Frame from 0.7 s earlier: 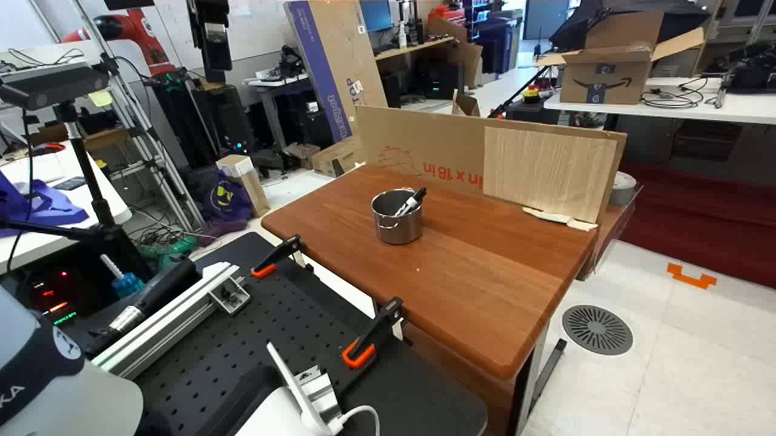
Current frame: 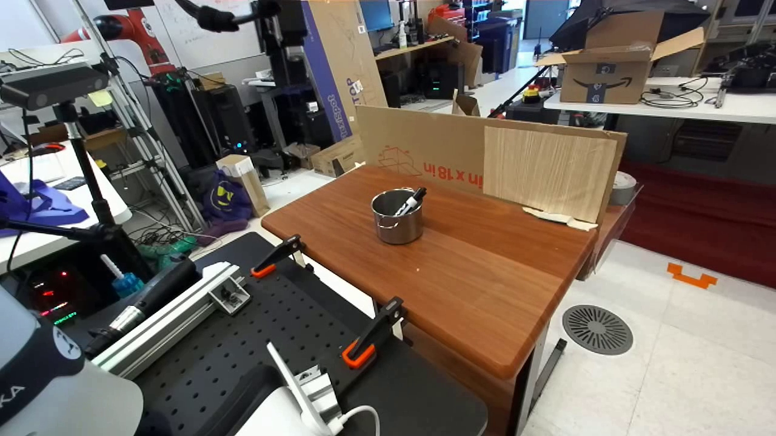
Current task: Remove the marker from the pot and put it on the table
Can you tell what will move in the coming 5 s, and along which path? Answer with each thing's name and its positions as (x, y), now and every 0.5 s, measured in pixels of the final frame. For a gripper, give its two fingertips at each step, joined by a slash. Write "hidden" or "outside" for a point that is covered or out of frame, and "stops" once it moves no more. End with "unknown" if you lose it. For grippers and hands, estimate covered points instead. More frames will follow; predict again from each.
white marker with black cap: (405, 207) (405, 207) (405, 207) (405, 207) (405, 205) (404, 200) (402, 191) (393, 153) (398, 143) (415, 160) (430, 179)
gripper: (300, 83)/(286, 85) (378, 118)/(359, 108) (410, 164)/(394, 145) (429, 192)/(415, 170) (429, 199)/(419, 183) (427, 194)/(424, 189) (429, 178)/(427, 174) (424, 137)/(424, 132) (428, 135)/(430, 129) (443, 155)/(445, 150) (450, 177)/(454, 172)

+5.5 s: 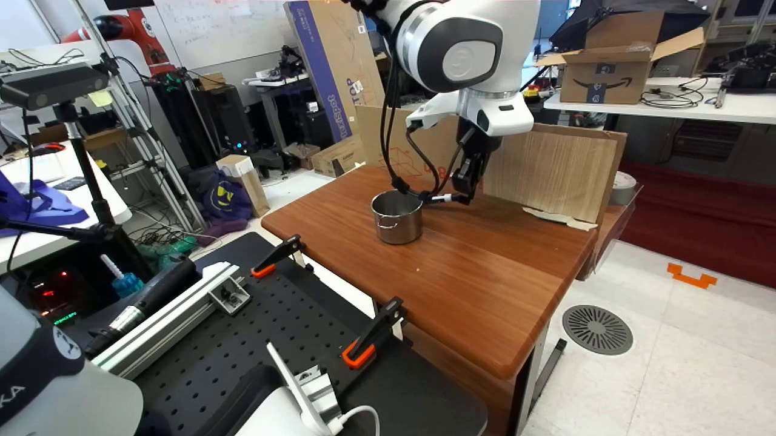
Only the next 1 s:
gripper: (464, 203)/(467, 198) (467, 217)/(471, 212) (466, 222)/(478, 207)

